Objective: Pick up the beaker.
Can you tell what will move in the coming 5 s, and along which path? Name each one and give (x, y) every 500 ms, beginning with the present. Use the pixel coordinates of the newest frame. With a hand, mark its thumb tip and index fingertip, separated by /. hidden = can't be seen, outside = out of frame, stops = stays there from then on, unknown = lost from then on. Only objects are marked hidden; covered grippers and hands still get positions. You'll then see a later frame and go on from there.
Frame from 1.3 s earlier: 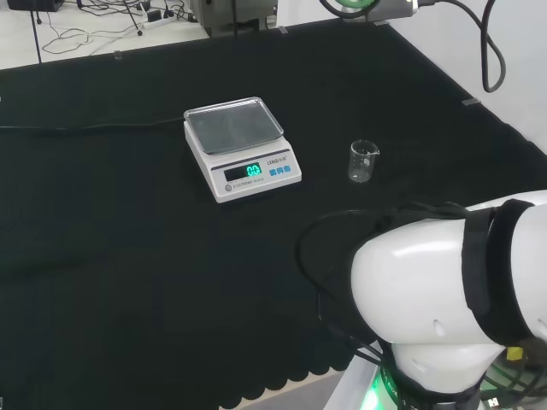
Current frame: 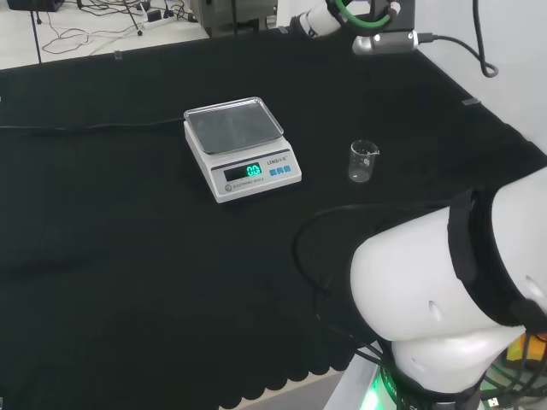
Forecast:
white robot hand: (288, 29)/(346, 24) (301, 56)/(356, 46) (311, 68)/(364, 56) (326, 81)/(377, 70) (332, 80)/(382, 70) (338, 100)/(386, 90) (337, 115)/(385, 105) (335, 129)/(383, 117) (341, 137)/(388, 125) (341, 150)/(385, 136) (340, 164)/(382, 147)

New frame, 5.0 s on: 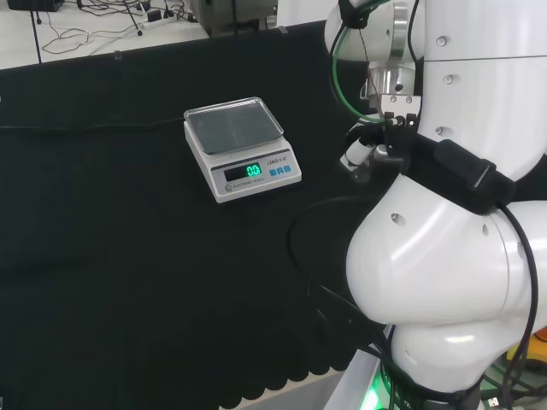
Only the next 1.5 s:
small clear glass beaker: (362, 162) (368, 162) (370, 151) (368, 137)
white robot hand: (340, 164)/(382, 147) (355, 168)/(379, 148) (359, 157)/(378, 138) (357, 143)/(376, 124)

